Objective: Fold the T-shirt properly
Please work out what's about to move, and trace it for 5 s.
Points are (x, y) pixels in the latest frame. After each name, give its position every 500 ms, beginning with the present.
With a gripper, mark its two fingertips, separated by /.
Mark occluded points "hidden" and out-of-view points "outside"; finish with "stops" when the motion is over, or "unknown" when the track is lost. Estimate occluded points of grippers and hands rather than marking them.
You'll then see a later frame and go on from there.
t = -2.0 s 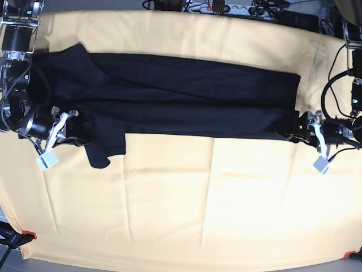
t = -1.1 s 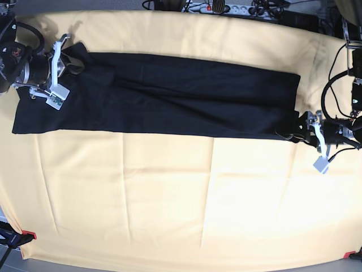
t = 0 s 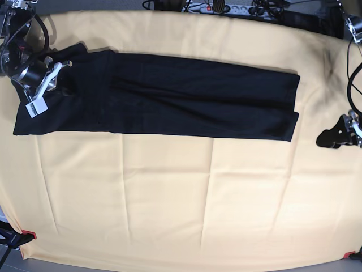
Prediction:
black T-shirt: (148, 95) (148, 95) (148, 95) (148, 95) (148, 95) (149, 95) (149, 95) (152, 96) (164, 98) (176, 100) (175, 101)
robot's left gripper: (322, 150)/(314, 149) (293, 121)/(285, 122) (288, 120)/(280, 121) (298, 116)/(290, 118) (292, 114)/(284, 116) (282, 113)/(275, 114) (271, 114)/(263, 115) (274, 114)/(272, 114) (314, 124)/(313, 124) (313, 125)/(312, 125) (280, 130)/(279, 130)

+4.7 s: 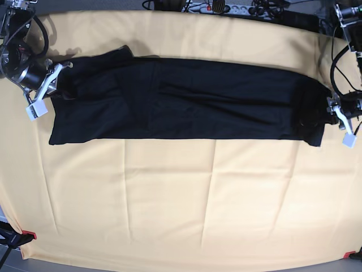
black T-shirt: (180, 101) (172, 100) (163, 100) (154, 99) (153, 99) (153, 99) (153, 99) (153, 99) (152, 99) stops
robot's left gripper: (300, 124)/(299, 124) (266, 134)/(265, 134) (231, 131)/(230, 130) (206, 129)/(202, 125) (202, 127)/(197, 124) (217, 129)/(212, 125) (228, 128)/(223, 124) (247, 134)/(247, 134) (222, 120)/(222, 120) (213, 120)/(213, 120) (224, 118)/(224, 118)
robot's right gripper: (78, 98)/(78, 98) (86, 95)/(85, 95) stops

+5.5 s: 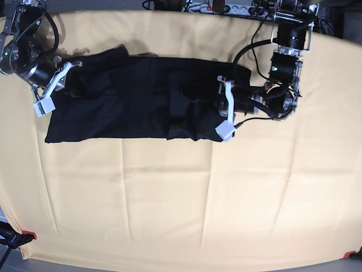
robot's left gripper: (176, 90)/(176, 90) (197, 112)/(197, 111) (217, 114)/(217, 114) (212, 107)/(211, 107) (217, 100)/(216, 100) stops
robot's right gripper: (86, 96)/(85, 96) (86, 96)/(85, 96) (86, 96)/(85, 96) (93, 105)/(84, 110) (43, 105)/(29, 103) (61, 97)/(52, 94) (86, 104)/(76, 104) (71, 103)/(62, 103) (64, 102)/(57, 101) (57, 96)/(50, 94) (54, 100)/(48, 98)

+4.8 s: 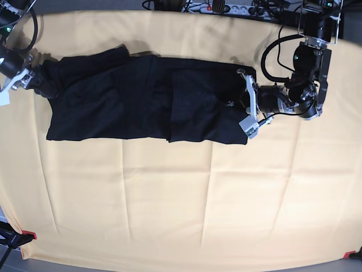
black T-shirt: (148, 99) (148, 99) (149, 99) (149, 99) (149, 99) (150, 99) (151, 99) (152, 100) (141, 102) (115, 104) (133, 106)
robot's left gripper: (216, 98)/(216, 98) (216, 98)/(216, 98) (216, 98)/(216, 98) (216, 98)/(216, 98) (216, 98)/(216, 98) (216, 98)/(216, 98) (216, 98)/(216, 98) (217, 99)/(217, 99) (268, 138)/(268, 138) (296, 136)/(296, 136) (285, 122)/(285, 122)
robot's right gripper: (54, 97)/(48, 96) (57, 103)/(51, 101) (67, 104)/(60, 103) (70, 105)/(64, 104) (58, 107)/(51, 106) (75, 105)/(69, 105) (79, 105)/(75, 105) (76, 112)/(75, 112) (59, 118)/(57, 118) (34, 126)/(32, 126) (116, 129)/(114, 131)

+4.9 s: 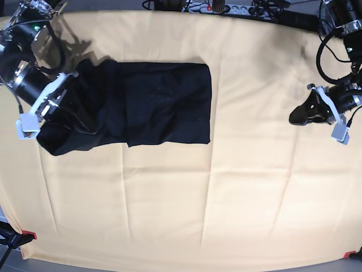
black T-shirt: (129, 105) (147, 106) (166, 107) (175, 102) (182, 96) (188, 91) (180, 94) stops
robot's left gripper: (287, 125)/(287, 124) (285, 122)/(285, 122) (285, 123)/(285, 122) (286, 123)/(285, 122) (281, 123)/(281, 123) (279, 131)/(279, 131) (278, 129)/(278, 129) (211, 72)/(210, 72) (193, 54)/(193, 54) (197, 49)/(197, 48) (207, 60)/(206, 60)
robot's right gripper: (90, 133)/(87, 135) (181, 123)/(179, 125) (244, 82)/(238, 104) (194, 119)/(188, 129) (201, 74)/(200, 75) (195, 114)/(195, 115) (156, 130)/(155, 130) (155, 143)/(154, 143) (138, 144)/(137, 144) (134, 149)/(134, 149) (145, 134)/(144, 135)

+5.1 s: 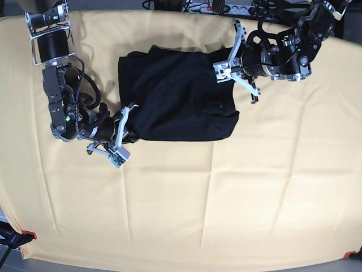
black T-shirt: (178, 95) (178, 94) (179, 89) (179, 88) (180, 87) (182, 87) (177, 98) (172, 105) stops
robot's left gripper: (208, 66)/(208, 65) (213, 95)/(213, 94) (204, 131)/(204, 131) (203, 174)/(203, 174) (225, 108)/(225, 107) (231, 95)/(231, 95) (213, 124)/(212, 124) (214, 152)/(213, 152) (201, 126)/(201, 126) (202, 120)/(202, 120) (233, 145)/(233, 144)
robot's right gripper: (143, 131)/(143, 132) (143, 110)/(142, 111) (138, 74)/(138, 74) (144, 58)/(144, 58) (115, 106)/(115, 107) (134, 74)/(133, 75) (147, 60)/(147, 60) (126, 73)/(125, 74) (138, 77)/(138, 78) (145, 61)/(144, 62) (121, 71)/(120, 72)

